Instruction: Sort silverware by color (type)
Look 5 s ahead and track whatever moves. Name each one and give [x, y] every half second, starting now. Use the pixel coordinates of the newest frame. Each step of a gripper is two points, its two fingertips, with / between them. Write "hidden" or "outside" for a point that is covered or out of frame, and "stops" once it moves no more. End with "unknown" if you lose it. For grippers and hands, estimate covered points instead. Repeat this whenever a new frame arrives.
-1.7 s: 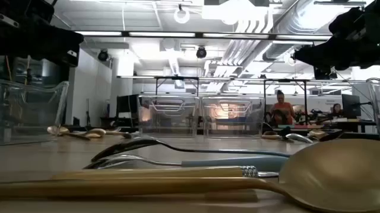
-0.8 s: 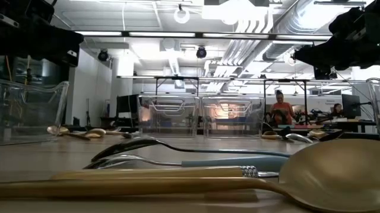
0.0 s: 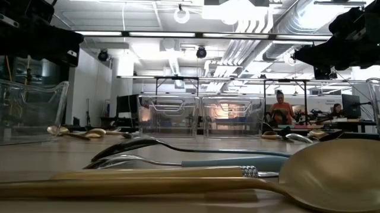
robot's right gripper: [295, 56]/[295, 56] [295, 56]/[295, 56] [295, 56]/[295, 56] [295, 56]/[295, 56] [295, 56]/[295, 56] [295, 56]/[295, 56] [295, 56]/[295, 56] [295, 56]/[295, 56] [295, 56]/[295, 56] [292, 37]/[292, 38] [293, 34]/[295, 40]

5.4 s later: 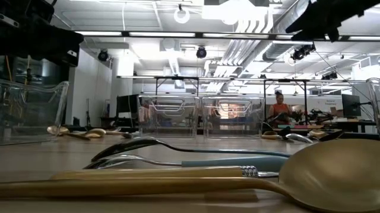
robot's left gripper: [82, 39]/[82, 39] [82, 29]/[82, 29] [100, 13]/[100, 12] [130, 36]/[128, 31] [136, 32]/[135, 27] [136, 24]/[135, 19] [136, 26]/[135, 22] stops
robot's right gripper: [286, 33]/[290, 40] [280, 35]/[284, 41] [282, 45]/[288, 51] [302, 92]/[309, 93] [304, 119]/[312, 119] [305, 135]/[315, 133] [305, 142]/[314, 140] [308, 137]/[317, 137] [308, 138]/[317, 137] [303, 131]/[311, 131] [309, 136]/[318, 136]

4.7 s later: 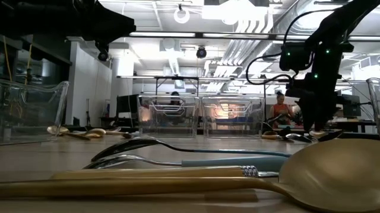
teal-handled metal spoon: [318, 141] [318, 141] [316, 140] [323, 133] [340, 128] [327, 109] [271, 65] [253, 50] [236, 34] [210, 32] [187, 32]
robot's left gripper: [136, 28]/[135, 23] [136, 28]/[135, 24] [136, 28]/[135, 24] [136, 28]/[135, 24] [136, 29]/[135, 24] [136, 29]/[135, 24] [137, 30]/[135, 25] [148, 25]/[147, 20] [155, 24]/[154, 19] [182, 26]/[182, 21] [184, 23]/[185, 14]
robot's right gripper: [307, 131]/[316, 131] [305, 138]/[314, 138] [309, 143]/[314, 142] [323, 135]/[323, 135] [345, 133]/[345, 133] [322, 112]/[322, 112] [269, 69]/[269, 69] [237, 40]/[237, 40] [230, 37]/[230, 37] [204, 39]/[204, 39] [185, 37]/[185, 37]

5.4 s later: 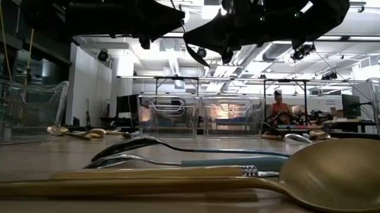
teal-handled metal spoon: [185, 32] [178, 34] [160, 37] [144, 24] [127, 17] [70, 24] [15, 39] [5, 62] [2, 91] [1, 107] [3, 116]
robot's left gripper: [184, 22]/[185, 16] [185, 20]/[185, 20] [161, 21]/[161, 21] outside [137, 5]/[137, 5] [80, 9]/[80, 9] outside outside outside outside outside
robot's right gripper: [184, 38]/[184, 38] [184, 39]/[185, 41] [198, 35]/[200, 42] [242, 22]/[242, 29] [254, 12]/[252, 22] [253, 14]/[252, 23] [253, 14]/[252, 24] [253, 13]/[252, 23] stops

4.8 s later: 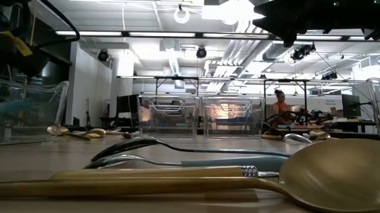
teal-handled metal spoon: [1, 107] [6, 128] [9, 141] stops
robot's left gripper: outside outside outside outside [143, 10]/[141, 5] [143, 7]/[141, 1] [143, 7]/[141, 1] [143, 10]/[141, 4] [143, 10]/[141, 4] stops
robot's right gripper: [254, 11]/[252, 21] [254, 11]/[252, 21] [254, 11]/[252, 21] [254, 11]/[252, 21] [253, 14]/[252, 22] [253, 17]/[251, 25] [249, 5]/[246, 16] [236, 27]/[227, 39] [223, 132]/[213, 133] [227, 157]/[218, 152] [229, 160]/[228, 160]

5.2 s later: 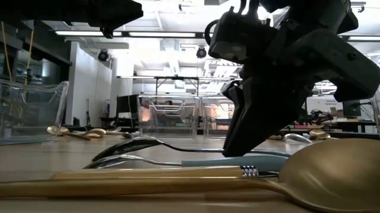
teal-handled metal spoon: [192, 150] [233, 113] [222, 49] [206, 27] [192, 17] [180, 9] [178, 11] [177, 13] [170, 16] [156, 21] [145, 25]
robot's left gripper: [143, 12]/[142, 7] [143, 13]/[142, 8] [144, 12]/[143, 7] [156, 14]/[155, 9] [166, 13]/[165, 7] [175, 3]/outside [175, 1]/outside [175, 4]/outside [175, 3]/[175, 3] [169, 10]/[169, 10] [144, 15]/[144, 15]
robot's right gripper: [231, 160]/[230, 160] [251, 107]/[251, 107] [229, 50]/[229, 50] [196, 18]/[196, 18] [183, 13]/[183, 13] [180, 14]/[180, 14] [179, 16]/[179, 16] [179, 20]/[179, 20] [178, 22]/[178, 22] [183, 24]/[184, 30] [220, 22]/[220, 29]

